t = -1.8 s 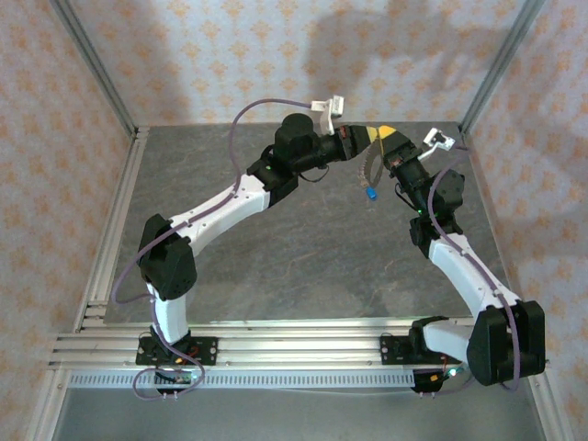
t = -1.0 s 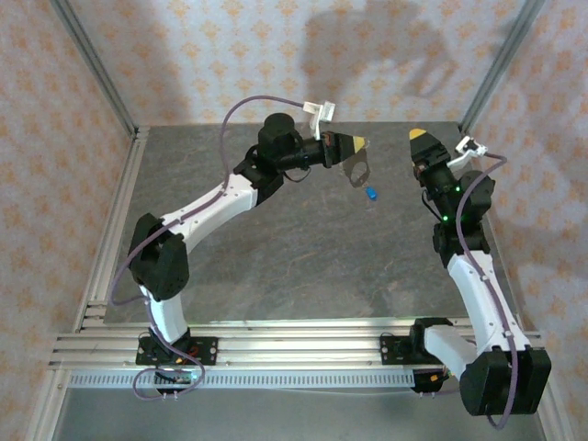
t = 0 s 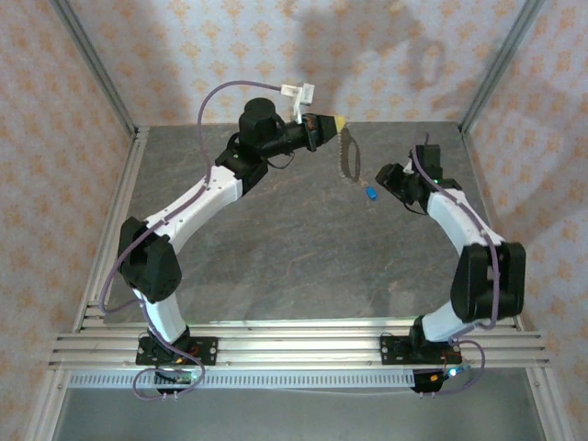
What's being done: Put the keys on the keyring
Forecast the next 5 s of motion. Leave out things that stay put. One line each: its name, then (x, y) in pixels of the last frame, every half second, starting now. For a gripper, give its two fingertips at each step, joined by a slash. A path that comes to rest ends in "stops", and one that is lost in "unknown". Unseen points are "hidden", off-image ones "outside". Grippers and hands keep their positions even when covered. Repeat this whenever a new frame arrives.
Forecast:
metal keyring with oval plate: (348, 152) (337, 156) (324, 147) (332, 154) (331, 158) (327, 154) (324, 150) (328, 153) (327, 154) (323, 151) (323, 151)
key with blue tag: (368, 189) (368, 189) (367, 190) (366, 199) (366, 199) (366, 199) (366, 199) (366, 199) (366, 199) (366, 199) (362, 210)
robot's left gripper: (342, 119)/(342, 119) (326, 124)/(326, 124) (324, 124)/(324, 124) (325, 123)/(325, 123) stops
robot's right gripper: (380, 177)/(391, 185) (368, 181)/(378, 186) (367, 188)/(373, 190) (368, 198)/(369, 198) (368, 222)/(368, 222) (375, 192)/(384, 197) (364, 190)/(373, 193) (363, 194)/(370, 196) (363, 194)/(368, 195) stops

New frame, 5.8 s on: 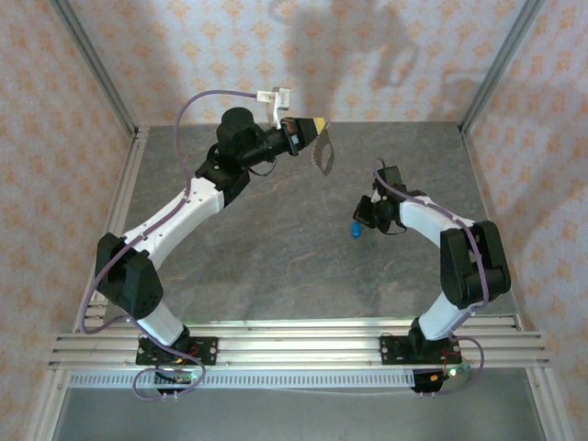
metal keyring with oval plate: (322, 151) (325, 152) (328, 153) (327, 153) (326, 152) (325, 152) (326, 154) (328, 156) (336, 164) (345, 171) (347, 172)
key with blue tag: (356, 226) (357, 229) (358, 231) (358, 231) (358, 231) (358, 231) (364, 193) (368, 156) (369, 147) (363, 152) (360, 153)
robot's left gripper: (321, 121)/(321, 121) (321, 120)/(321, 120) (321, 121)/(321, 121) (321, 121)/(321, 121) (321, 121)/(321, 121) (321, 120)/(321, 120) (322, 121)/(322, 121) (325, 125)/(325, 125) (336, 131)/(336, 131) (346, 139)/(346, 139) (347, 140)/(347, 140)
robot's right gripper: (358, 218)/(358, 218) (359, 220)/(359, 220) (360, 223)/(361, 223) (358, 222)/(364, 225) (359, 222)/(363, 224) (360, 223)/(362, 224) (362, 214)/(362, 214) (373, 146)/(373, 146) (373, 135)/(373, 135) (370, 140)/(370, 140) (361, 144)/(361, 144)

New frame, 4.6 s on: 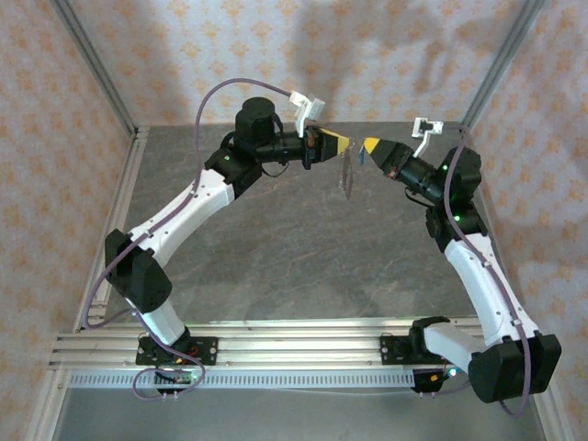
metal keyring with oval plate: (346, 172) (347, 172) (348, 172) (348, 172) (345, 168) (344, 164) (345, 155) (338, 140) (337, 131) (334, 120) (341, 131)
key with blue tag: (361, 153) (360, 152) (358, 151) (358, 151) (359, 153) (362, 151) (367, 146) (371, 142) (376, 138) stops
robot's left gripper: (346, 140)/(346, 140) (347, 141)/(347, 141) (350, 144)/(350, 144) (349, 141)/(349, 141) (348, 138)/(348, 138) (339, 130)/(339, 130) (341, 121)/(341, 121) (336, 103)/(336, 103) (333, 90)/(333, 90) (326, 80)/(326, 80) (340, 91)/(340, 91)
robot's right gripper: (367, 141)/(367, 141) (360, 144)/(360, 144) (360, 142)/(360, 142) (362, 140)/(362, 140) (362, 142)/(362, 142) (368, 144)/(368, 144) (373, 135)/(373, 135) (377, 129)/(377, 129) (383, 123)/(383, 123) stops

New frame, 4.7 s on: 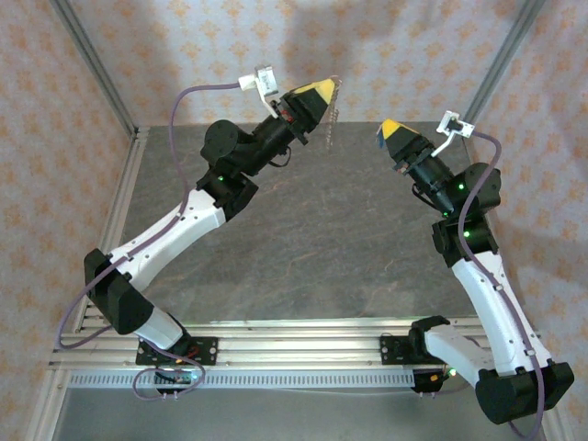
metal keyring with oval plate: (333, 115) (346, 142) (340, 157) (355, 165) (349, 163) stops
key with blue tag: (379, 136) (379, 138) (381, 139) (376, 140) (372, 142) (356, 146) (356, 147) (357, 148) stops
robot's left gripper: (328, 81)/(328, 81) (346, 106)/(346, 106) (342, 121)/(342, 121) (349, 134)/(349, 134) stops
robot's right gripper: (386, 122)/(386, 122) (386, 124)/(386, 124) (387, 125)/(387, 125) (381, 127)/(381, 127) (377, 128)/(377, 128) (361, 132)/(361, 132) (360, 131)/(360, 131) (361, 131)/(361, 131) (358, 135)/(358, 135) (367, 138)/(367, 138) (361, 137)/(361, 137)

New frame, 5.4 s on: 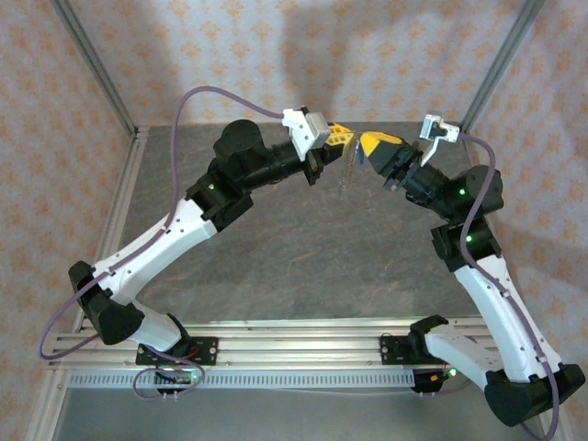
metal keyring with oval plate: (348, 165) (349, 164) (348, 163) (349, 167) (341, 158) (342, 158) (341, 155) (329, 140) (324, 133) (332, 130) (333, 131)
key with blue tag: (360, 150) (357, 144) (358, 144) (361, 144) (356, 144) (356, 145) (350, 136) (332, 121) (331, 118) (339, 117) (341, 117)
robot's left gripper: (350, 132)/(350, 132) (351, 133)/(351, 133) (351, 133)/(351, 133) (351, 132)/(351, 132) (348, 129)/(348, 129) (349, 124)/(349, 124) (350, 123)/(350, 123) (321, 103)/(321, 103) (323, 104)/(323, 104) (329, 97)/(329, 97) (333, 98)/(333, 98)
robot's right gripper: (364, 136)/(364, 136) (364, 134)/(364, 134) (366, 130)/(366, 130) (368, 129)/(368, 129) (362, 130)/(362, 130) (363, 131)/(368, 129) (373, 132)/(379, 131) (374, 117)/(378, 120) (361, 110)/(364, 116) (359, 106)/(361, 111) (351, 105)/(351, 110)

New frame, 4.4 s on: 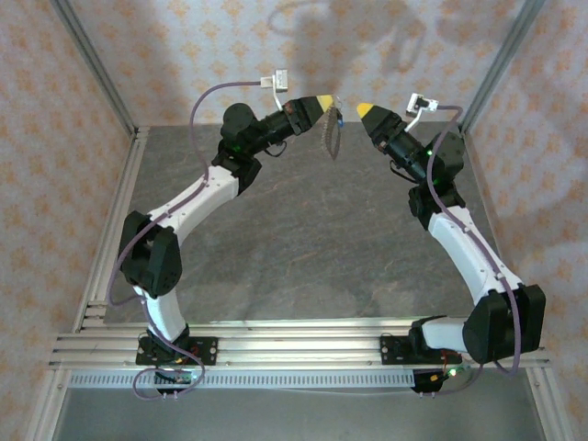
metal keyring with oval plate: (332, 130) (333, 131) (335, 133) (330, 131) (328, 131) (333, 133) (333, 135) (334, 138) (341, 136) (352, 124) (333, 132)
key with blue tag: (339, 117) (341, 117) (340, 117) (337, 117) (338, 117) (339, 120) (346, 121) (346, 124) (351, 124) (356, 112) (344, 122)
robot's left gripper: (329, 98)/(329, 98) (332, 98)/(332, 98) (335, 99)/(335, 99) (335, 98)/(335, 98) (336, 100)/(336, 100) (338, 101)/(338, 101) (340, 103)/(340, 103) (340, 103)/(340, 103) (341, 106)/(341, 106) (302, 95)/(314, 93) (304, 100)/(320, 102)
robot's right gripper: (359, 106)/(362, 111) (353, 104)/(354, 109) (345, 108)/(345, 109) (341, 110)/(341, 110) (339, 117)/(340, 119) (364, 108)/(365, 111) (348, 97)/(349, 101) (346, 101)/(346, 103) (350, 107)/(350, 107) (358, 93)/(358, 93) (341, 106)/(341, 106)

